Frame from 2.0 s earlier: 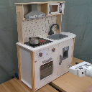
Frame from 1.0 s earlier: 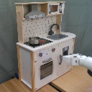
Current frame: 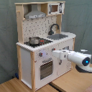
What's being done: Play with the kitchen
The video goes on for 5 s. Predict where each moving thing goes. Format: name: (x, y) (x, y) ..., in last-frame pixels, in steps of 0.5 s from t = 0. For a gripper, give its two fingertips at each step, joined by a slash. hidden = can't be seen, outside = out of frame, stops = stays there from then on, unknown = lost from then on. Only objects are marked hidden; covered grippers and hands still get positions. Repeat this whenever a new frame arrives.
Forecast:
gripper: (53, 51)/(59, 50) (49, 48)/(55, 48) (46, 43)/(52, 44) (45, 38)/(52, 40) (44, 35)/(50, 38) (42, 34)/(49, 38) (41, 31)/(47, 36) (42, 27)/(48, 32) (43, 26)/(49, 32) (43, 28)/(49, 34) (42, 30)/(49, 35)

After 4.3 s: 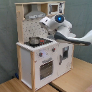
gripper: (43, 28)/(49, 33) (42, 29)/(49, 35) (42, 30)/(49, 35) (42, 31)/(48, 35) (41, 32)/(48, 36) (40, 34)/(47, 37) (39, 35)/(46, 38) (38, 36)/(45, 38) (36, 38)/(44, 40) (35, 39)/(42, 41) (34, 41)/(42, 43)

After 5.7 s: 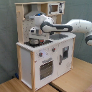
small silver pot: (34, 41) (37, 39) (39, 37) (42, 36) (45, 36) (49, 35) (51, 35) (53, 36) (54, 37) (54, 38) (55, 38)
gripper: (39, 42)/(39, 42) (40, 41)/(40, 41) (43, 38)/(43, 38) (47, 35)/(47, 35) (51, 34)/(51, 34) (54, 34)/(54, 34) (56, 34)/(56, 34) (58, 34)/(58, 34) (59, 35)/(59, 35) (59, 36)/(59, 36) (60, 37)/(60, 37)

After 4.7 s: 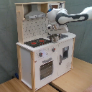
small silver pot: (55, 38) (56, 38) (57, 36) (59, 33) (60, 33) (60, 34) (59, 35) (58, 36) (57, 37) (56, 38) (56, 38)
gripper: (60, 37)/(60, 37) (61, 37)/(61, 37) (62, 36)/(62, 36) (64, 33)/(64, 33) (65, 32)/(65, 32) (65, 33)/(65, 33) (63, 35)/(63, 35) (62, 36)/(62, 36) (61, 38)/(61, 38) (60, 39)/(60, 39) (57, 37)/(62, 40)

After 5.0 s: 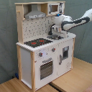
gripper: (57, 37)/(62, 40) (54, 33)/(60, 36) (53, 32)/(59, 34) (53, 31)/(59, 34) (53, 30)/(60, 32) (53, 29)/(60, 32) (53, 28)/(60, 32) (50, 29)/(58, 32) (48, 30)/(55, 33) (45, 30)/(53, 33) (42, 30)/(50, 32)

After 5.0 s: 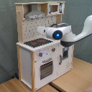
gripper: (42, 30)/(50, 32) (38, 32)/(46, 34) (35, 36)/(43, 36) (34, 39)/(41, 39) (33, 42)/(40, 41) (34, 44)/(40, 43) (36, 46)/(42, 44) (39, 47)/(44, 45) (41, 49)/(46, 47) (43, 52)/(48, 50) (45, 54)/(50, 51)

